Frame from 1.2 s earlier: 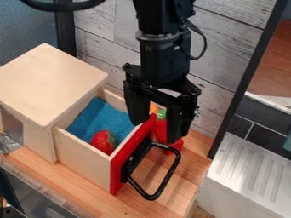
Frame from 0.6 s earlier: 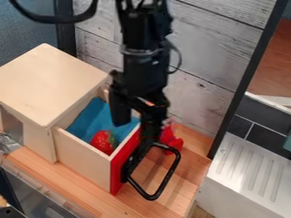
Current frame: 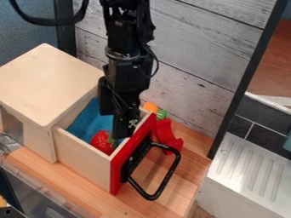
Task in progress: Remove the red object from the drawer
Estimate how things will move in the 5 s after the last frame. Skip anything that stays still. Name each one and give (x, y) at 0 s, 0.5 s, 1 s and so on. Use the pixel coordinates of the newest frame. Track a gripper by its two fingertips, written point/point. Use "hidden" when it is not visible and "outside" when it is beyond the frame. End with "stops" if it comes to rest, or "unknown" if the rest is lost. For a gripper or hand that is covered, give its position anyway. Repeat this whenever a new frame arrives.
red toy strawberry: (104, 143) (104, 143) (104, 143) (103, 143) (101, 144) (104, 137) (113, 144) (123, 183) (127, 211) (127, 216) (130, 216)
black robot gripper: (108, 114)/(121, 138) (106, 112)/(118, 136) (102, 117)/(114, 141) (98, 126)/(108, 149) (96, 134)/(105, 154) (99, 129)/(109, 148) (109, 136)/(118, 162) (120, 173)/(129, 199) (125, 201)/(135, 216) (125, 209)/(139, 216) (124, 208)/(142, 216)

